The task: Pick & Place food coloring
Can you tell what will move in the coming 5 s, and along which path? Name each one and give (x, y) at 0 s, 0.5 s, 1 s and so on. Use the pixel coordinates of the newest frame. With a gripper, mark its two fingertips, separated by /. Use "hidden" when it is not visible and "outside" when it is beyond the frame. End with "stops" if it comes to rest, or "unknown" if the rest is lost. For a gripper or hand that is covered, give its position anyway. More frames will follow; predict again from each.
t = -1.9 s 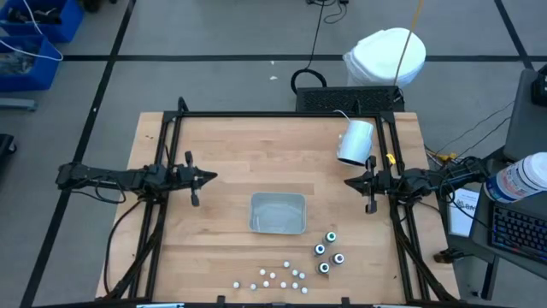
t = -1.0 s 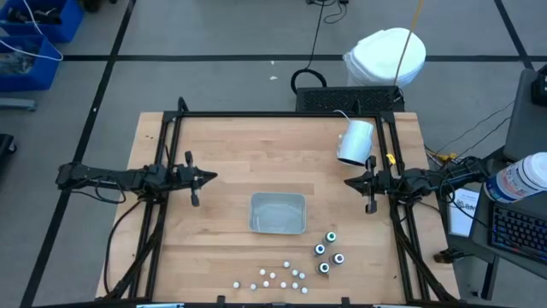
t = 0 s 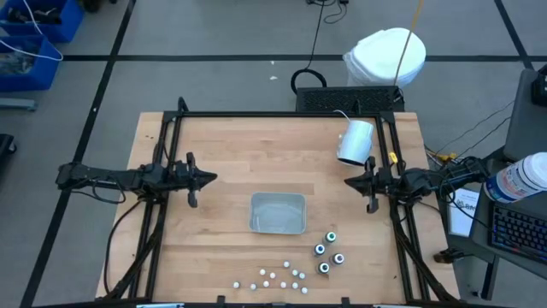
robot's right gripper: (343, 183)/(343, 183) (351, 176)/(351, 175) (351, 196)/(352, 190) (361, 231)/(363, 225) (349, 246)/(349, 240) (351, 258)/(348, 243) (346, 264)/(343, 249) (340, 266)/(337, 251) (339, 265)/(336, 250) stops

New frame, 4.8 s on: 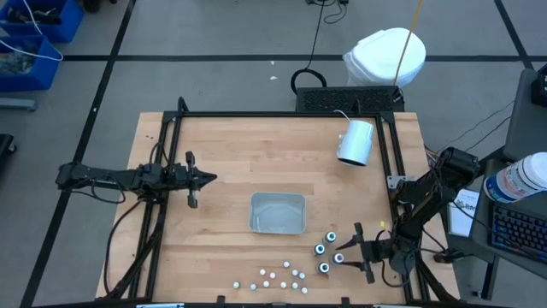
purple food coloring bottle: (337, 259) (336, 259) (336, 258) (339, 253) (332, 236) (304, 214) (273, 201) (257, 198) stops
robot's right gripper: (339, 263)/(336, 251) (338, 260)/(337, 253) (338, 263)/(337, 256) (342, 257)/(341, 249) (341, 237)/(342, 229) (306, 215)/(306, 207) (268, 198)/(269, 191) (255, 201)/(256, 195) stops

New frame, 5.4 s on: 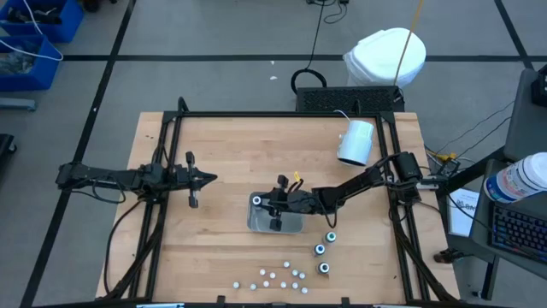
robot's right gripper: (256, 202)/(258, 196) (256, 203)/(257, 197) (255, 203)/(256, 196) (256, 205)/(258, 194) (284, 217)/(284, 203) (326, 227)/(327, 213) (332, 226)/(332, 213) (340, 235)/(337, 223) (338, 237)/(335, 225) (329, 248)/(327, 236) (327, 244)/(325, 231)

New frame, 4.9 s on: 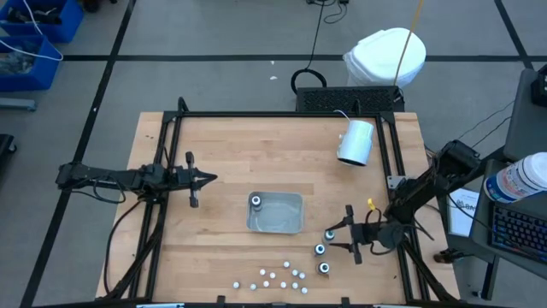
green food coloring bottle: (328, 236) (329, 238) (329, 238) (329, 238) (329, 239) (329, 238) (330, 232) (325, 224) (308, 217) (285, 213) (264, 208)
robot's right gripper: (327, 244)/(326, 232) (329, 248)/(326, 236) (327, 244)/(325, 232) (328, 246)/(326, 234) (328, 243)/(326, 236) (329, 243)/(327, 235) (334, 237)/(332, 230) (328, 221)/(327, 213) (307, 220)/(307, 211) (282, 216)/(282, 209) (258, 210)/(259, 202)

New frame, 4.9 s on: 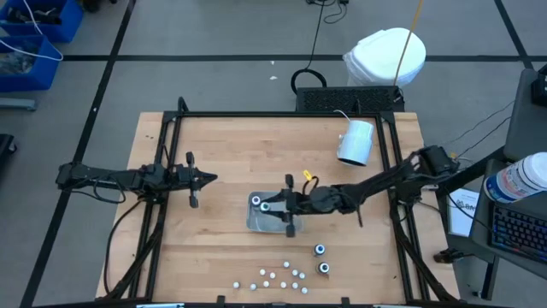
green food coloring bottle: (265, 208) (260, 210) (257, 212) (258, 212) (258, 212) (258, 213) stops
robot's right gripper: (261, 210)/(261, 202) (254, 211)/(255, 204) (254, 214)/(255, 206) (254, 214)/(255, 207) (255, 216)/(256, 208) (254, 214)/(255, 207) (255, 215)/(256, 207) (249, 218)/(249, 211) (249, 219)/(250, 211) (249, 221)/(250, 210) (251, 222)/(252, 210)

